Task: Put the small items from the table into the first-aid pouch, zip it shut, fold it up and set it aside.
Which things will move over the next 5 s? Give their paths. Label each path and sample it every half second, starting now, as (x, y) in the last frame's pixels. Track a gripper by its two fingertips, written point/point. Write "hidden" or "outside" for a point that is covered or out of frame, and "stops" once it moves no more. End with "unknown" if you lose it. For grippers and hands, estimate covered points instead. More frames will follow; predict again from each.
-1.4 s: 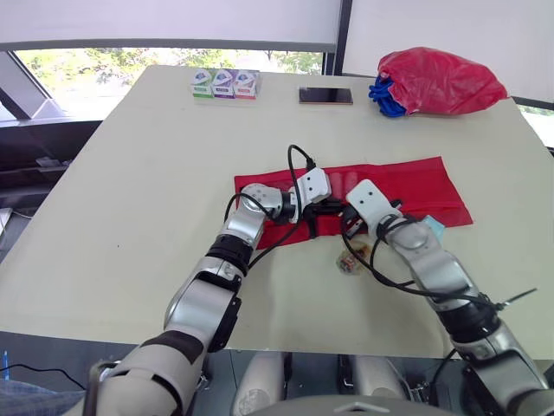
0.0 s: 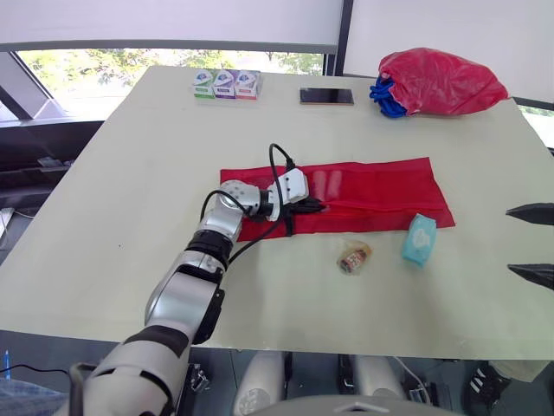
red first-aid pouch: (333, 198) (326, 198) (320, 197) (317, 197) (319, 196) stops
small plastic-wrapped bottle: (353, 257) (353, 257) (353, 257) (352, 253) (350, 231) (349, 215) (346, 203) (343, 195) stops
green ring zipper pull: hidden hidden hidden hidden (206, 213) (206, 217) (205, 222) stops
left gripper: (325, 205)/(325, 208) (319, 204)/(319, 207) (313, 203)/(313, 207) (310, 203)/(310, 206) (313, 201)/(313, 205) (319, 198)/(319, 202) (320, 199)/(320, 203) (319, 201)/(319, 204) stops
right gripper: (507, 266)/(506, 212) (448, 270)/(442, 225) (390, 273)/(378, 238) (362, 263)/(355, 245) (353, 238)/(355, 232) (347, 222)/(352, 217) (343, 210)/(349, 205) (338, 205)/(345, 201) (337, 208)/(345, 204) (341, 211)/(348, 207) (345, 213)/(351, 210)

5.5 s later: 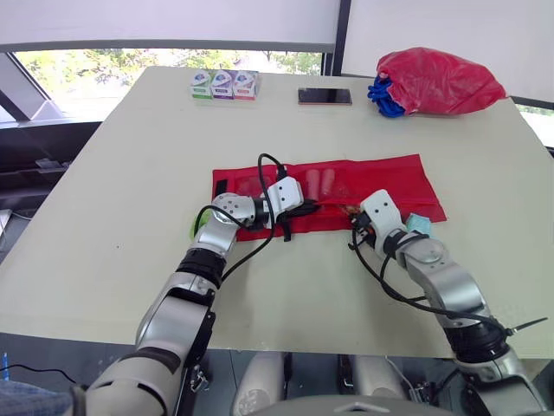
red first-aid pouch: (324, 197) (324, 197) (323, 196) (322, 196) (312, 196) (294, 195) (279, 194) (274, 192) (273, 190) stops
small plastic-wrapped bottle: (343, 197) (342, 195) (340, 188) (338, 184) (328, 184) (311, 184) (296, 183) (289, 181) hidden hidden hidden
green ring zipper pull: (204, 224) (204, 224) (205, 226) (206, 227) (193, 226) (170, 224) (151, 223) hidden hidden (150, 202) (150, 202)
left gripper: (320, 205)/(320, 208) (322, 205)/(322, 208) (322, 205)/(322, 209) (322, 206)/(322, 209) (309, 205)/(309, 209) (287, 204)/(287, 207) (267, 201)/(268, 207) (257, 190)/(263, 214) (293, 182)/(299, 212) (332, 179)/(336, 207) (341, 192)/(342, 196)
right gripper: (349, 216)/(354, 212) (349, 212)/(352, 209) (343, 204)/(346, 201) (341, 201)/(345, 198) (379, 221)/(390, 212) (439, 255)/(462, 234) (485, 281)/(517, 251) (476, 279)/(508, 246) (454, 269)/(485, 233) (433, 258)/(465, 220) (429, 255)/(465, 222)

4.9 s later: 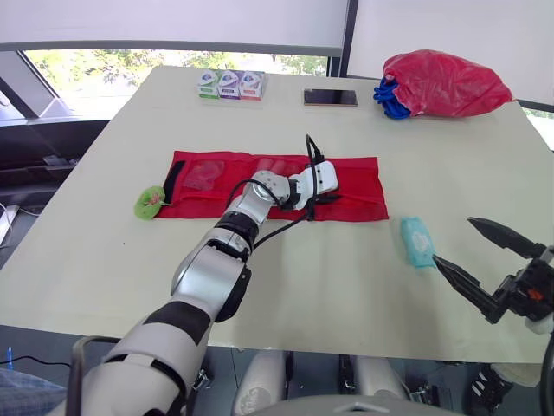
red first-aid pouch: (273, 187) (274, 186) (285, 186) (295, 186) (309, 192) (324, 200) (326, 201) (328, 202) (337, 206) (348, 211) (363, 215)
small plastic-wrapped bottle: hidden hidden hidden hidden hidden (343, 188) (344, 189) (345, 190) (352, 194) (360, 199) (375, 202)
light blue packet: (418, 242) (418, 242) (405, 236) (392, 230) (392, 219) (402, 204) (403, 206) (405, 207) (414, 209) (424, 212) (439, 213)
green ring zipper pull: (150, 202) (151, 204) (161, 205) (170, 206) (182, 207) (197, 208) (199, 210) (201, 211) (210, 216) (221, 224) (236, 231)
left gripper: (340, 192)/(341, 197) (344, 191)/(344, 194) (354, 187)/(354, 191) (365, 184)/(365, 188) (380, 193)/(380, 197) (397, 211)/(397, 214) (400, 210)/(400, 213) (402, 210)/(402, 214) (364, 204)/(367, 221) (317, 196)/(322, 230) (291, 196)/(300, 228)
right gripper: (432, 255)/(467, 218) (416, 256)/(454, 238) (405, 249)/(430, 237) (393, 242)/(407, 236) (391, 230)/(399, 227) (395, 215)/(403, 213) (409, 239)/(438, 232) (411, 239)/(423, 239) (426, 241)/(431, 244) (444, 245)/(447, 249) (448, 245)/(458, 240)

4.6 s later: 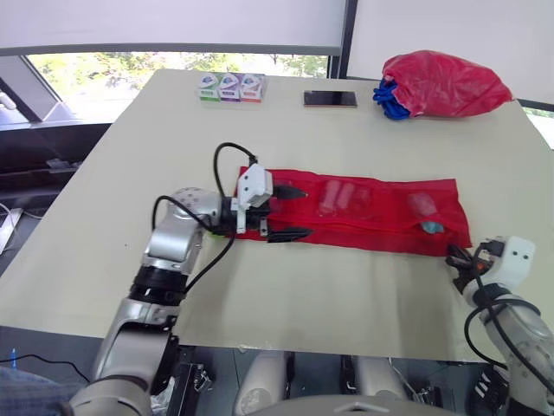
red first-aid pouch: (351, 212) (366, 215) (381, 219) (394, 221) (396, 221) (400, 222) (398, 221) (396, 219) (416, 220) (422, 218) (410, 216)
small plastic-wrapped bottle: (362, 200) (378, 203) (394, 206) (407, 208) (409, 209) (413, 210) (411, 210) hidden (427, 207) (432, 205) (421, 203)
light blue packet: (426, 212) (442, 213) (458, 213) (471, 213) hidden hidden hidden (480, 217) (495, 217) (499, 215) (487, 211)
green ring zipper pull: (223, 225) (240, 232) (256, 239) (269, 244) (270, 244) (274, 243) (275, 242) (275, 239) (297, 238) (308, 237) (345, 229)
left gripper: (307, 194)/(313, 231) (287, 197)/(297, 227) (267, 200)/(281, 223) (258, 203)/(271, 219) (286, 205)/(286, 211) (296, 203)/(294, 208) (302, 209)/(300, 211) (299, 209)/(298, 211) (317, 207)/(316, 211) (325, 203)/(324, 206) (313, 207)/(312, 210)
right gripper: (448, 246)/(450, 250) (448, 245)/(460, 237) (448, 244)/(471, 224) (435, 243)/(464, 210) (382, 243)/(404, 193) (370, 236)/(393, 184) (360, 234)/(384, 185) (327, 245)/(347, 198) (294, 274)/(305, 227) (296, 274)/(309, 232) (333, 254)/(342, 227)

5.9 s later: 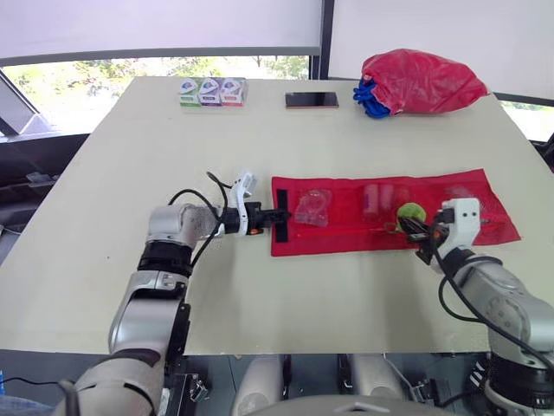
red first-aid pouch: (389, 214) (361, 214) (349, 213) (338, 213) (330, 211) (348, 210) (356, 210) (335, 211) (339, 212) (358, 218) (349, 229)
small plastic-wrapped bottle: (402, 199) (375, 201) (364, 203) (352, 203) (346, 200) (350, 200) (353, 200) (351, 200) (353, 201) (368, 208) (384, 222)
light blue packet: (465, 204) (438, 203) (427, 203) (415, 202) (409, 201) (413, 202) (416, 203) (414, 202) (417, 203) (432, 209) hidden
green ring zipper pull: (411, 217) (472, 219) (518, 220) (478, 223) (474, 224) (477, 226) (480, 228) (480, 228) (479, 225) (485, 214) (447, 194)
left gripper: (292, 214)/(290, 217) (264, 215)/(262, 217) (250, 214)/(248, 217) (240, 215)/(238, 218) (235, 204)/(233, 206) (265, 201)/(265, 225) (292, 199)/(292, 242) (300, 202)/(296, 249) (299, 195)/(297, 242) (299, 189)/(300, 234) (297, 184)/(300, 228)
right gripper: (398, 219)/(402, 217) (459, 221)/(462, 217) (502, 221)/(506, 218) (486, 222)/(525, 226) (444, 245)/(448, 242) (440, 236)/(443, 231) (436, 227)/(439, 221) (435, 221)/(437, 216) (437, 218)/(440, 215) (458, 235)/(461, 232) (431, 233)/(434, 230)

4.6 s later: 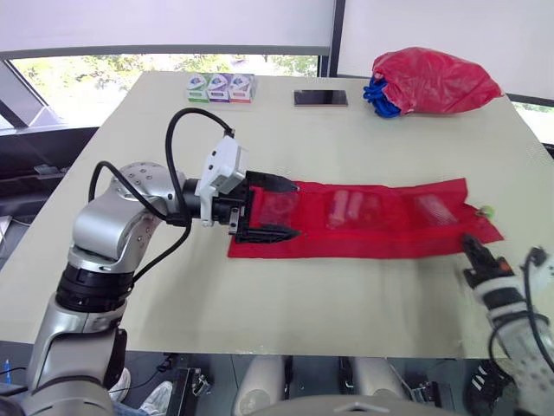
red first-aid pouch: (362, 219) (346, 231) (333, 234) (334, 233) (334, 234) (331, 234) (327, 234) (322, 235) (321, 230) (336, 225) (358, 226)
small plastic-wrapped bottle: (371, 209) (387, 225) hidden hidden hidden hidden hidden hidden hidden hidden hidden
green ring zipper pull: (486, 212) (437, 190) (367, 224) (358, 217) (356, 217) (347, 224) (332, 235) (316, 246) (316, 250) (327, 252) (330, 257)
left gripper: (299, 187)/(300, 232) (297, 183)/(299, 227) (293, 182)/(296, 225) (267, 198)/(279, 230) (251, 218)/(260, 231) (250, 226)/(253, 230) (249, 226)/(250, 230) (247, 226)/(246, 229) (257, 214)/(255, 216) (303, 195)/(301, 197) (354, 194)/(352, 196)
right gripper: (462, 238)/(466, 235) (423, 232)/(426, 229) (378, 261)/(381, 256) (366, 264)/(380, 222) (364, 253)/(378, 199) (359, 241)/(369, 194) (355, 228)/(361, 200) (352, 216)/(354, 206) (345, 223)/(345, 219) (345, 229)/(345, 226) (360, 226)/(360, 222)

